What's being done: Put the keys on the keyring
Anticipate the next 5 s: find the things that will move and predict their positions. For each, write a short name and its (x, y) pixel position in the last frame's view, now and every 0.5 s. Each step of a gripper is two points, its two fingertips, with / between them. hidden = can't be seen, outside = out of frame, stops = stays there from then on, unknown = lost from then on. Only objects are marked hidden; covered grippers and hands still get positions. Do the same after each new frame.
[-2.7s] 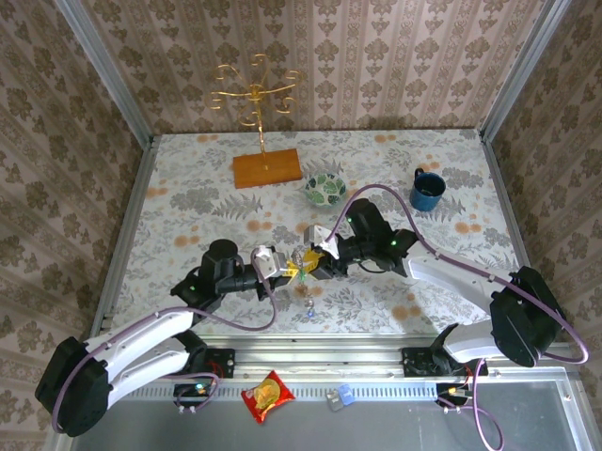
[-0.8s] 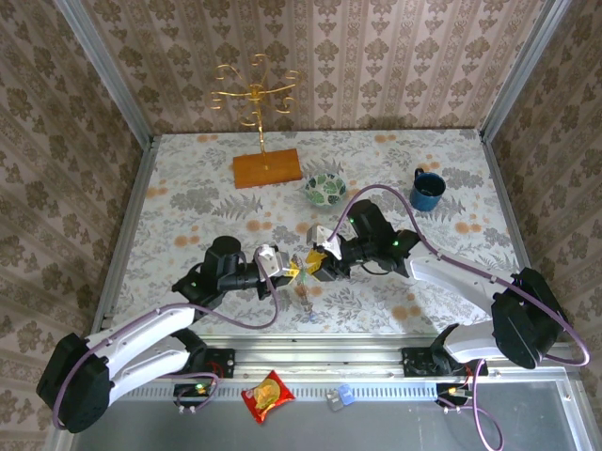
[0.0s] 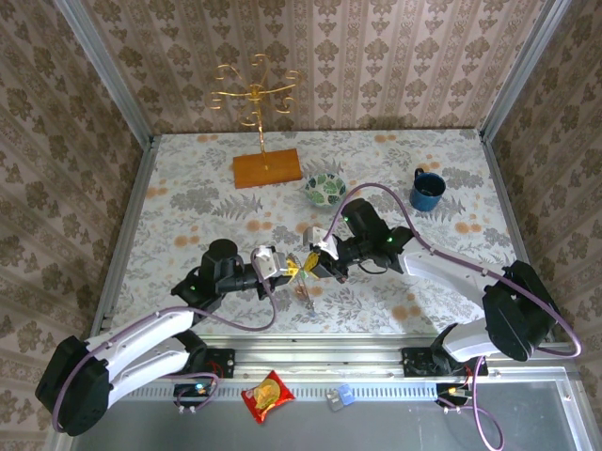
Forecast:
key with blue tag: (310, 307) (301, 317) (305, 316) (313, 314) (313, 312) (310, 313) (302, 316) (308, 315) stops

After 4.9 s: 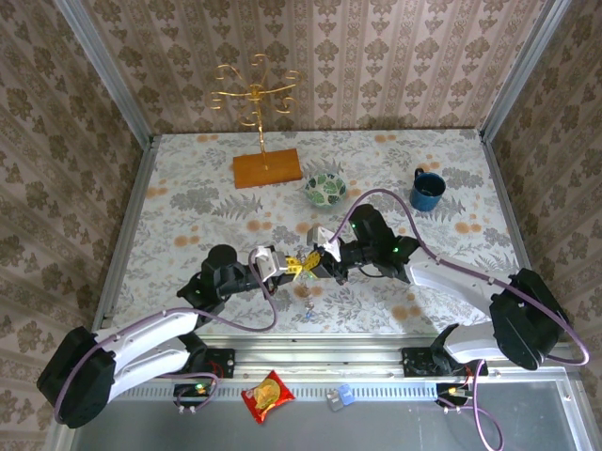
key with blue tag: (309, 313) (304, 316) (307, 316) (314, 315) (310, 314) (302, 316) (301, 317) (302, 319) (297, 317) (293, 314) (304, 313)
robot's left gripper: (302, 265)/(302, 266) (301, 263)/(303, 271) (301, 271)/(302, 274) (302, 271)/(302, 272) (303, 268)/(303, 269) (302, 268)/(303, 272) (299, 265)/(301, 272) (300, 272)/(301, 278) (301, 274)/(302, 275) (300, 271)/(300, 272) (299, 267)/(299, 268)

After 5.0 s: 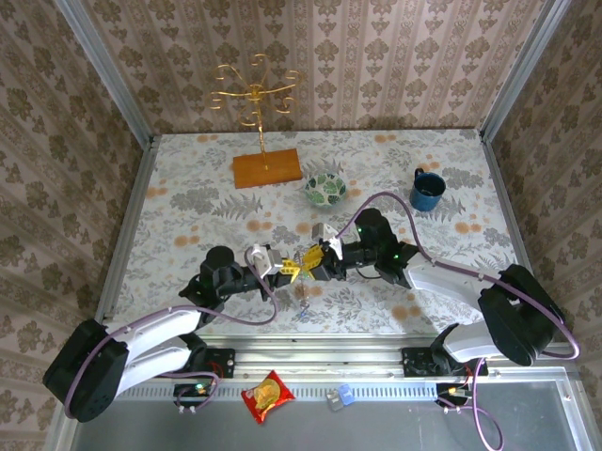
robot's right gripper: (303, 269)/(303, 261) (302, 268)/(302, 268) (305, 272)/(305, 271) (306, 275)/(306, 274) (308, 281)/(308, 271) (306, 274)/(306, 269) (304, 268)/(304, 268) (301, 274)/(300, 271) (308, 273)/(308, 269) (309, 273)/(309, 271) (308, 271)/(308, 261)

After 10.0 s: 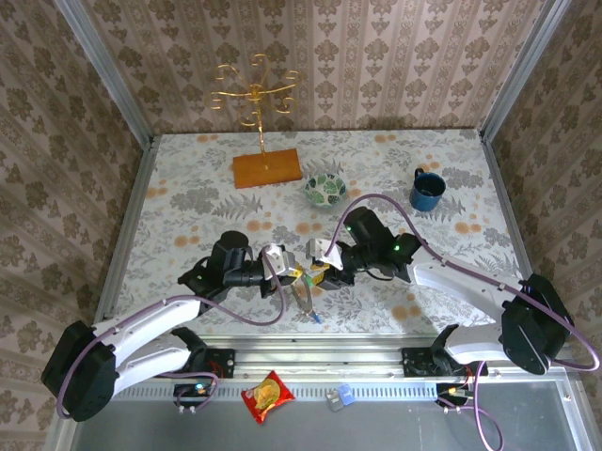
large metal keyring disc: (300, 287) (297, 284) (293, 282) (297, 283) (305, 280) (290, 274) (275, 268) (291, 262) (302, 262) stops
key with blue tag: (315, 318) (311, 315) (281, 308) (305, 313) (312, 311) (298, 304) (283, 296) (289, 293) (308, 294) stops
key with green tag: (309, 279) (306, 276) (305, 279) (305, 276) (309, 269) (301, 260) (294, 251) hidden (344, 254) stops
robot's left gripper: (302, 271)/(302, 271) (302, 270)/(302, 271) (302, 269)/(302, 270) (302, 268)/(302, 268) (300, 262)/(302, 271) (265, 225)/(286, 248) (190, 212)/(230, 218) (180, 222)/(217, 222) (172, 223)/(208, 221) (174, 225)/(208, 224) (182, 221)/(214, 220)
robot's right gripper: (312, 281)/(312, 269) (307, 281)/(307, 272) (307, 277)/(307, 276) (306, 278)/(306, 277) (313, 268)/(313, 267) (308, 250)/(308, 250) (271, 246)/(271, 245) (327, 255)/(327, 255) (357, 256)/(360, 244) (399, 222)/(414, 217) (400, 216)/(420, 213)

